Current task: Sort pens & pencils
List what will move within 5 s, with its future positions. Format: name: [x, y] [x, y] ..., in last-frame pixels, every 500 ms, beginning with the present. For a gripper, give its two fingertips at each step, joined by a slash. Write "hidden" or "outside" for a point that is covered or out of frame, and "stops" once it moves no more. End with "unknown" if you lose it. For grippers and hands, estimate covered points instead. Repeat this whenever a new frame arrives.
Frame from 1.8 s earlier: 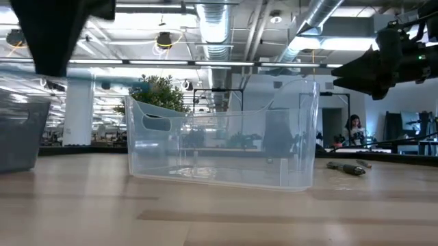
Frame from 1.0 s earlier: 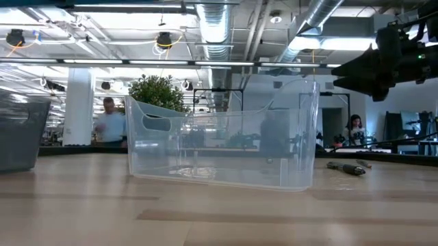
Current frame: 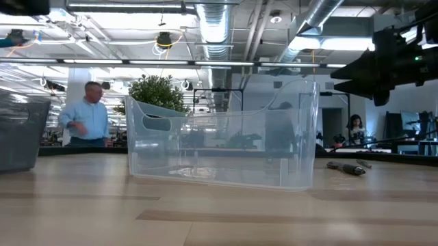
dark gray plastic bin: [19, 133] [19, 133] [19, 133] [22, 132] [25, 131] [27, 131] stops
robot's left gripper: outside outside outside outside outside outside outside outside [69, 53]/[63, 51] [146, 26]/[146, 26] [155, 37]/[156, 37]
robot's right gripper: [330, 76]/[333, 88] [329, 79]/[334, 92] [329, 80]/[335, 94] [329, 80]/[335, 94] [329, 80]/[335, 94] [329, 80]/[335, 94] [329, 80]/[335, 94] [329, 80]/[335, 93] [329, 79]/[333, 93] [336, 63]/[334, 81] [366, 61]/[371, 85]

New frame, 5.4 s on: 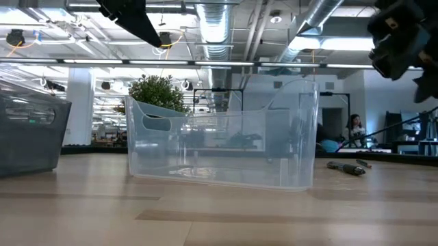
robot's left gripper: [160, 46]/[161, 46] [162, 51]/[162, 52] [163, 58]/[163, 59] stops
robot's right gripper: [397, 78]/[423, 102] outside outside outside outside outside outside outside outside outside [435, 161]/outside

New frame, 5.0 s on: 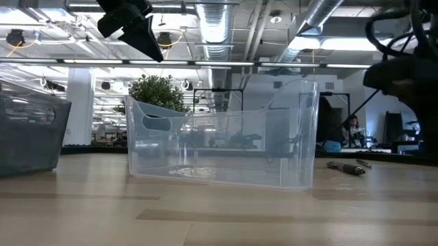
clear plastic bin: [224, 141] [224, 141] [224, 141] [224, 141] [224, 139] [225, 141] [227, 141] [227, 141] [227, 141] [226, 122] [229, 132]
black pen: hidden [378, 95] [270, 65] [251, 104] [254, 142] [255, 163] [255, 165] [255, 165] [255, 165] [246, 164] [246, 164]
robot's left gripper: [162, 59]/[162, 60] [157, 62]/[157, 63] [146, 68]/[146, 69] [143, 69]/[142, 70] [143, 69]/[143, 70] [143, 69]/[143, 70] [143, 69]/[142, 70] [143, 69]/[142, 70] [142, 69]/[141, 71] [136, 75]/[134, 76] [136, 74]/[135, 76]
robot's right gripper: [435, 161]/outside [328, 90]/[335, 95] [241, 45]/[245, 52] [220, 84]/[223, 90] [220, 124]/[223, 129] [219, 123]/[224, 130] [209, 78]/[219, 95] [284, 70]/[300, 79] [328, 140]/[348, 136] [329, 151]/[343, 149] [330, 135]/[343, 133]

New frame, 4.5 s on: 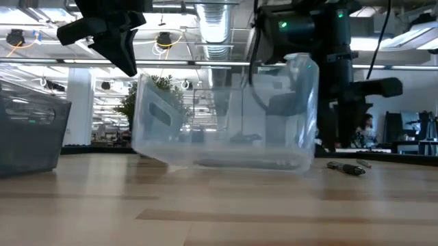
clear plastic bin: [226, 122] [229, 132] [231, 142] stops
black pen with rubber grip: [346, 168] [346, 168] [346, 168] [346, 168] [346, 168] [346, 168] [346, 168] [348, 168] [351, 168] [355, 168] [357, 165]
robot's right gripper: [329, 151]/[343, 149] [330, 135]/[343, 133] [326, 137]/[345, 135] [329, 126]/[361, 123] [328, 135]/[363, 138] [323, 147]/[358, 152] [329, 175]/[364, 176] [326, 171]/[360, 172] [329, 172]/[357, 172] [335, 172]/[352, 173] [338, 172]/[347, 173]

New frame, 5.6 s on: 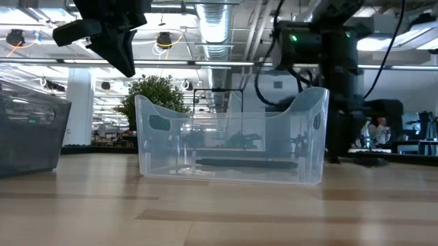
black pen with rubber grip: [360, 161] [303, 112] [258, 75] [242, 87] [243, 123] [245, 152] [250, 165] stops
robot's left gripper: [134, 75]/[132, 76] [133, 75]/[131, 77] [117, 79]/[115, 80] [110, 81]/[108, 82] [110, 81]/[108, 82] [111, 81]/[109, 82] [111, 81]/[109, 82] [111, 81]/[109, 82] [105, 81]/[103, 82] [104, 81]/[102, 82] [100, 64]/[98, 65]
robot's right gripper: [331, 161]/[339, 161] [300, 110]/[306, 110] [222, 60]/[226, 64] [221, 58]/[225, 62] [217, 114]/[221, 117] [219, 146]/[224, 148] [210, 139]/[219, 145] [181, 78]/[196, 95] [244, 47]/[259, 55] [263, 88]/[278, 90] [252, 130]/[267, 130]

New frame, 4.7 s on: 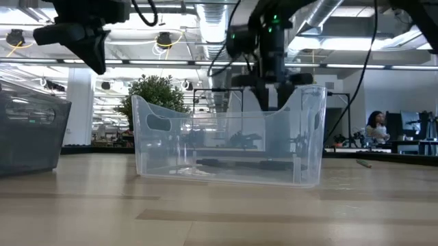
gray pen with dark cap: [270, 160] [270, 160] [270, 160] [270, 160] [270, 160] [270, 160] [270, 160] [270, 160] [270, 160] [269, 145] [265, 116]
robot's left gripper: [104, 74]/[103, 75] [93, 65]/[92, 66] [85, 70]/[84, 71] [85, 70]/[84, 71] [85, 70]/[84, 71] [80, 72]/[79, 73] stops
robot's right gripper: [264, 116]/[279, 115] [257, 140]/[272, 140] [262, 160]/[278, 159] [262, 165]/[279, 165] [262, 166]/[278, 165] [261, 166]/[279, 166] [263, 167]/[280, 166] [262, 167]/[277, 167] [264, 167]/[271, 167] [266, 165]/[271, 165] [270, 121]/[275, 122]

